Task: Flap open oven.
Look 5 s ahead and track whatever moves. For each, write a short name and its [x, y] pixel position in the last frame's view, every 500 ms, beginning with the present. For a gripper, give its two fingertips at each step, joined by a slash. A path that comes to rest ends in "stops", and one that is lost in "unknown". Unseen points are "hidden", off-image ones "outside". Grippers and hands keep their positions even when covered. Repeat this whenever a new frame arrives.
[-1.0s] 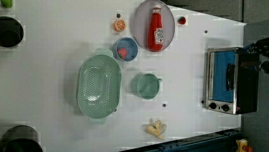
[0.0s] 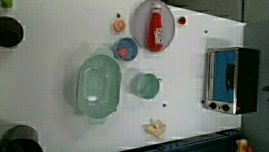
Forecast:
blue toaster oven door with black handle: [223, 77] [223, 77] [223, 77] [223, 77] [223, 77] [223, 77] [223, 77] [223, 77] [221, 77] [216, 77] [206, 76]
black robot gripper: [262, 90]/[263, 89] [252, 93]/[252, 90] [244, 90]/[244, 87] [240, 85]/[240, 82] [236, 83]/[236, 80] [233, 81]/[233, 78] [230, 80]/[230, 77] [228, 79]/[228, 76] [224, 78]/[224, 75] [211, 77]/[211, 74] [189, 78]/[190, 75]

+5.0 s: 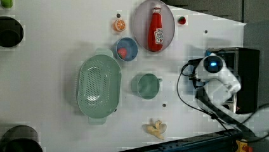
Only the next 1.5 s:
blue toaster oven door with black handle: [206, 76] [203, 76] [201, 76] [200, 76]
black robot gripper: [190, 79]/[190, 76] [184, 76]/[184, 73] [183, 71]/[182, 68] [186, 66]/[184, 64]

